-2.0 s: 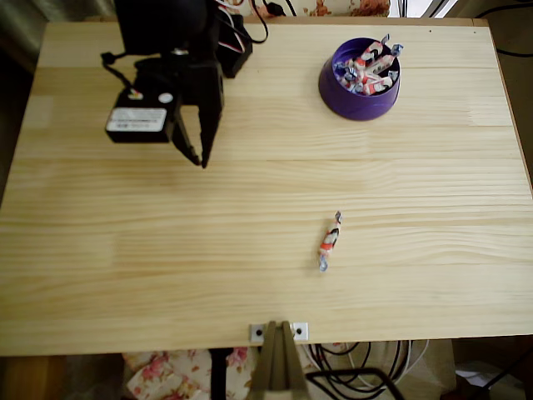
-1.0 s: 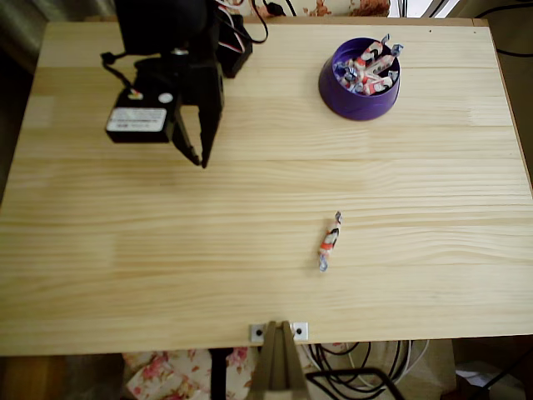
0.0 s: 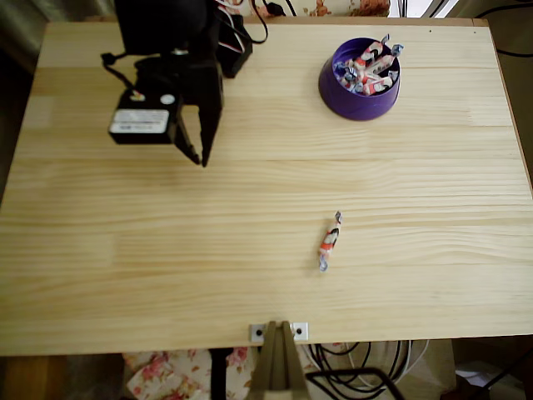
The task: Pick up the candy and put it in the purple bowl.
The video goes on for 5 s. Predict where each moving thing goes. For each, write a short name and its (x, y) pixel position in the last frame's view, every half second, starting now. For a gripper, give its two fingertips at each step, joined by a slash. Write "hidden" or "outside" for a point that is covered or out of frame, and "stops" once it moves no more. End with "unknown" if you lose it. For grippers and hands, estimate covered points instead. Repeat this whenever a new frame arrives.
wrapped candy: (331, 241) (331, 241) (331, 241) (331, 241) (331, 241) (331, 241) (332, 242) (335, 243) (340, 249) (336, 254) (336, 254)
gripper: (205, 167)/(205, 167) (212, 166)/(212, 166) (261, 141)/(261, 141) (338, 168)/(338, 168) (350, 208)/(350, 208) (350, 216)/(333, 214) (355, 232)/(334, 228) (355, 238)/(335, 235) (353, 236)/(353, 236) (339, 235)/(329, 231) (340, 231)/(326, 225)

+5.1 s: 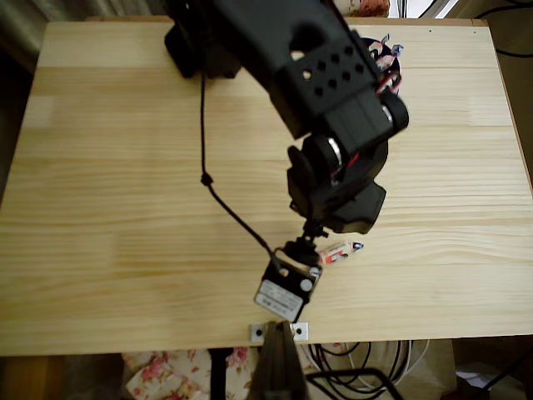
gripper: (334, 231)/(320, 224) (336, 239)/(320, 228) (342, 236)/(324, 220) (347, 214)/(330, 201) (366, 192)/(346, 184) (376, 207)/(356, 212) (359, 220)/(344, 232) (367, 221)/(360, 236) (357, 224)/(350, 239) (360, 206)/(356, 222) (332, 223)/(320, 243)

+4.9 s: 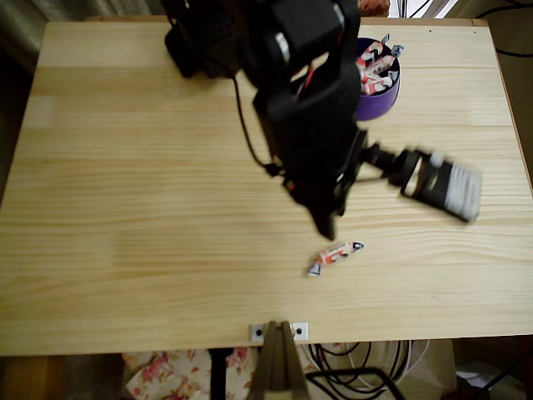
wrapped candy: (336, 254) (336, 254) (336, 254) (336, 254) (335, 253) (334, 251) (339, 223) (366, 159) (366, 109) (358, 64) (372, 33)
gripper: (343, 220)/(335, 238) (327, 201)/(328, 231) (344, 217)/(356, 245) (334, 234)/(345, 262) (329, 242)/(339, 271) (330, 246)/(334, 255) (326, 218)/(328, 227) (366, 153)/(368, 163) (371, 80)/(370, 89) (363, 55)/(360, 64) (378, 32)/(377, 41)

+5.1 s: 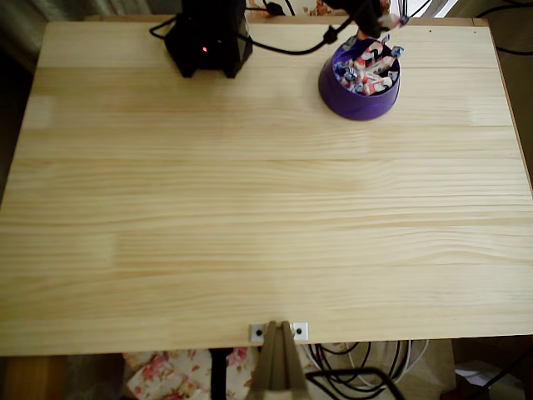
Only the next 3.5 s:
wrapped candy: (376, 28) (396, 17) (392, 33) (381, 65) stops
gripper: (383, 26)/(382, 35) (401, 18)/(400, 27) (397, 34)/(396, 43) (378, 50)/(375, 65) (360, 77)/(360, 77) (229, 170)/(229, 170) (196, 165)/(196, 165) (197, 166)/(197, 166)

